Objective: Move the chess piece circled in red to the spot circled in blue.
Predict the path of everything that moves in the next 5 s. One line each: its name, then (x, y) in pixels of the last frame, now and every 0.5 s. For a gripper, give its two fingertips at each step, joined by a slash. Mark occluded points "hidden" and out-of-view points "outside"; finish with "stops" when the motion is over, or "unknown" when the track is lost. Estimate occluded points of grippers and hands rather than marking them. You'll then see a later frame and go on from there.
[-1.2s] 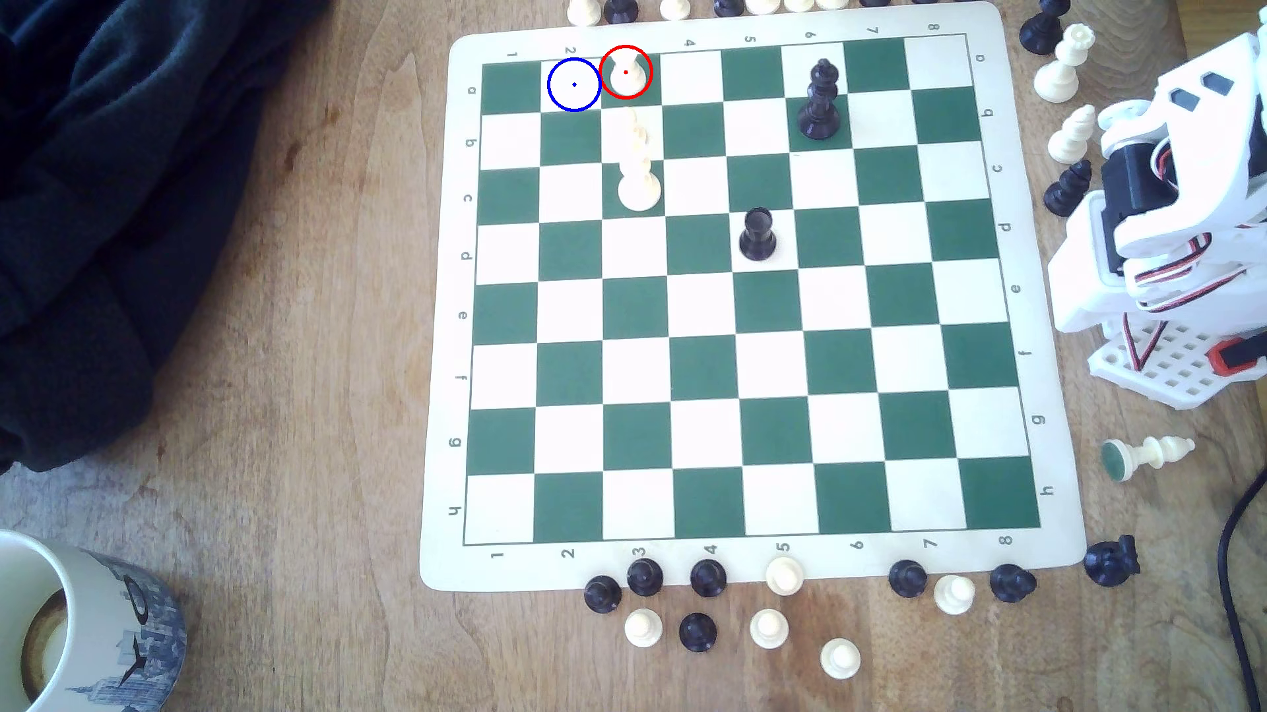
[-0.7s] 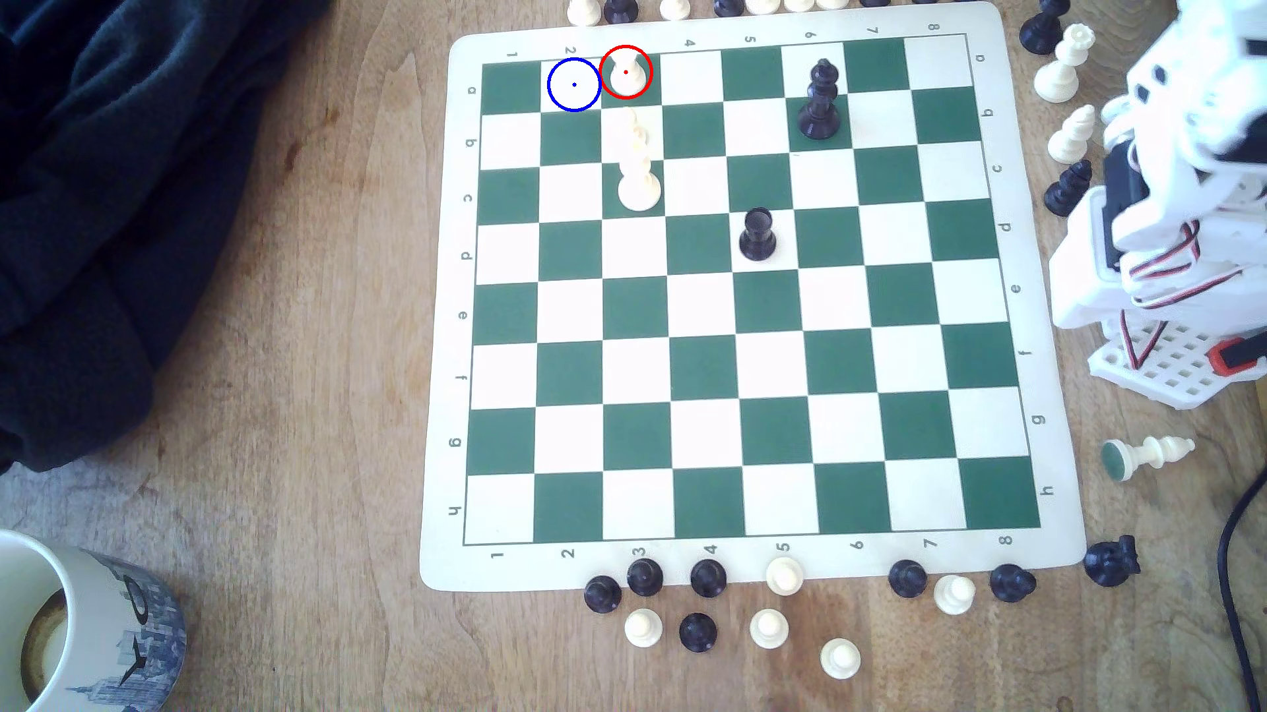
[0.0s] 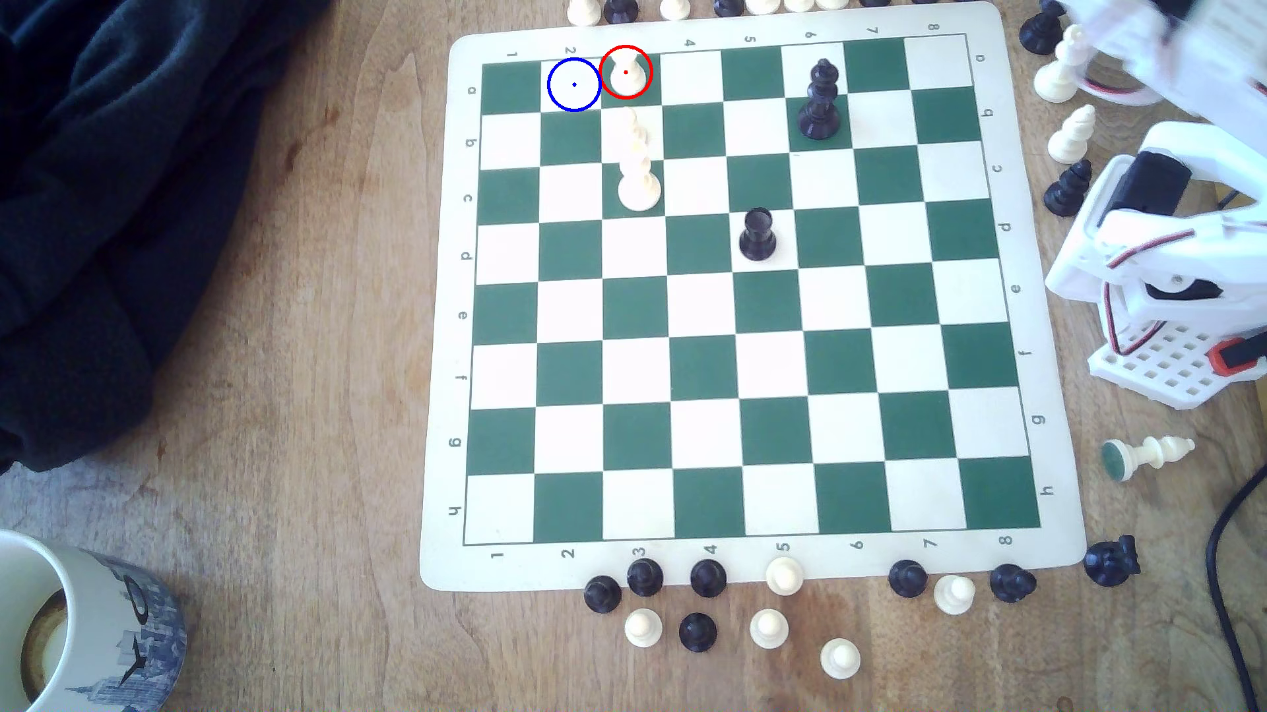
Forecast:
white pawn: (628, 71) (628, 71) (628, 71) (628, 71) (628, 71) (628, 71) (628, 71) (628, 71) (628, 70) (617, 63) (585, 46)
gripper: outside outside outside (619, 29)/(635, 13) (617, 34)/(635, 17) (627, 69)/(644, 52) (629, 78)/(645, 61) (616, 76)/(631, 61) (618, 77)/(629, 66) (617, 78)/(628, 67) (554, 41)/(565, 30)

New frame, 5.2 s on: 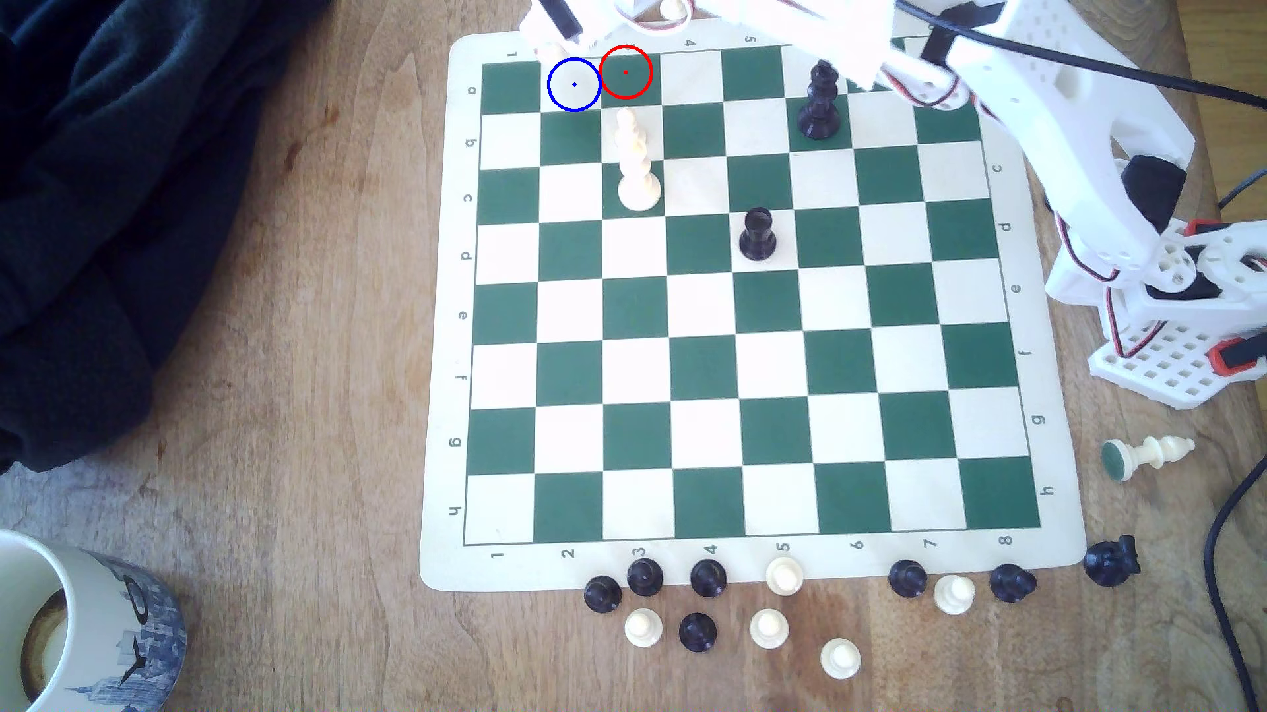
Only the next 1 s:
white pawn: (572, 40) (572, 59) (572, 79)
gripper: (546, 51)/(556, 40) (561, 82)/(570, 72) (564, 78)/(589, 51)

